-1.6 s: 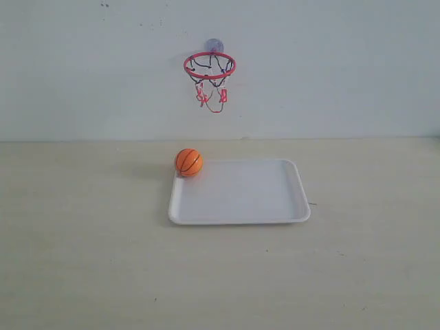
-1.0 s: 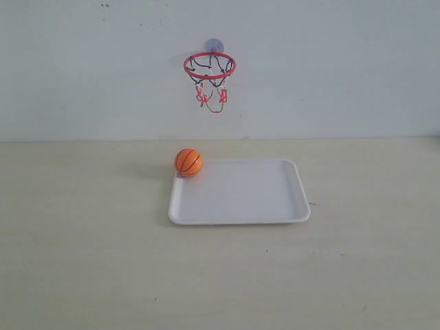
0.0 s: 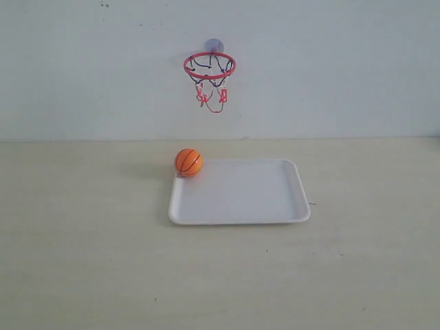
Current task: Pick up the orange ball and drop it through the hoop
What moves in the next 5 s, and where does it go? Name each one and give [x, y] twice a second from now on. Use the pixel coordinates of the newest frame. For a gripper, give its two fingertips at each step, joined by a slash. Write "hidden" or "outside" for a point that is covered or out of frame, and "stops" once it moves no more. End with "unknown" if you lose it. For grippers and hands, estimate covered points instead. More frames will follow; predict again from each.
small orange basketball: [189, 162] [189, 162] [189, 162] [189, 162] [189, 162] [189, 162] [188, 164] [190, 166] [181, 145] [171, 110] [183, 53]
robot's left gripper: outside outside outside [15, 183]/[19, 184] [124, 160]/[155, 166] [177, 185]/[205, 195] [172, 192]/[200, 205] [175, 201]/[195, 213] [178, 189]/[198, 198] [150, 158]/[169, 161] [171, 79]/[191, 81]

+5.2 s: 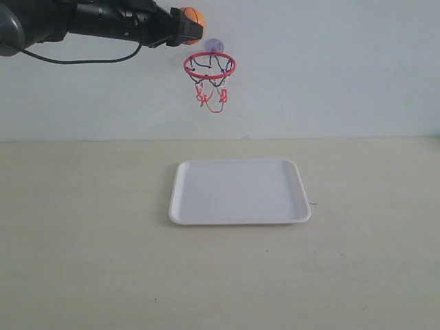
small orange basketball: [188, 25] [195, 27] [199, 44] [203, 60] [224, 106] [245, 142] [245, 141] [243, 145] [243, 140] [241, 142] [241, 143]
robot's left gripper: [180, 69]/[201, 73] [188, 74]/[209, 72] [195, 73]/[216, 71] [192, 71]/[214, 71] [190, 72]/[213, 70] [167, 94]/[168, 93] [158, 132]/[159, 131] [128, 271]/[128, 269] [119, 312]/[119, 310] [119, 310]/[119, 309] [92, 270]/[91, 270]

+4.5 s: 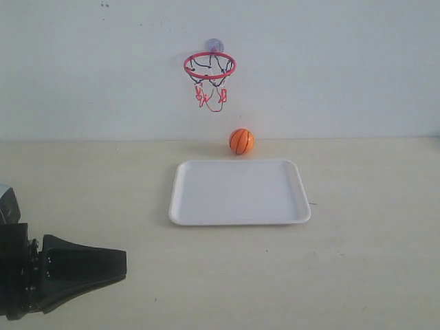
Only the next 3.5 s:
robot's left gripper: [119, 310]/[119, 309] [92, 270]/[91, 270] [30, 267]/[29, 274] outside outside outside outside outside

